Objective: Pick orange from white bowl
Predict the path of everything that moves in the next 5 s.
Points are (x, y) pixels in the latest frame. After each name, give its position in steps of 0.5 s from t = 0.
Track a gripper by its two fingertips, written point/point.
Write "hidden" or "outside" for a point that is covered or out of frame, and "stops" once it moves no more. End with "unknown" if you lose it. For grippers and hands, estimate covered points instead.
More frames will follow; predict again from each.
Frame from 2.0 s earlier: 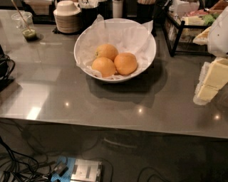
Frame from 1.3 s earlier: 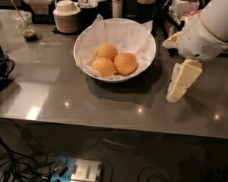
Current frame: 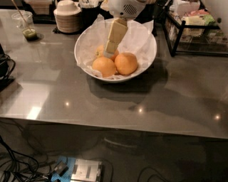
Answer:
robot gripper: (107, 55)/(101, 7) (107, 55)/(104, 9) (113, 60)/(116, 19) (115, 68)/(121, 32) (118, 69)/(124, 37) (119, 68)/(125, 39) (118, 64)/(120, 48) (117, 63)/(119, 50) (119, 64)/(120, 50) (120, 67)/(123, 51) (122, 69)/(125, 50)

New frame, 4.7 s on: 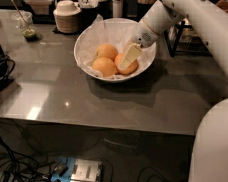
orange: (126, 64) (126, 63) (126, 63) (126, 63) (126, 63) (126, 63) (126, 63) (126, 63) (126, 63) (129, 53) (133, 47)
robot gripper: (121, 68)/(124, 51) (122, 70)/(125, 50) (123, 72)/(127, 48) (122, 72)/(126, 50) (122, 73)/(126, 52) (120, 73)/(124, 54) (118, 74)/(123, 55) (118, 73)/(121, 57) (118, 72)/(121, 57) (123, 63)/(125, 46) (127, 57)/(129, 39)

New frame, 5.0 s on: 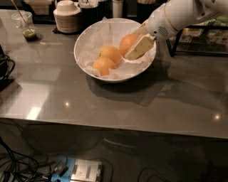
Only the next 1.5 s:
orange: (133, 47) (136, 39) (135, 35) (134, 34)
robot gripper: (127, 57)/(129, 39) (131, 52)/(132, 28) (131, 52)/(131, 21) (130, 53)/(128, 17)

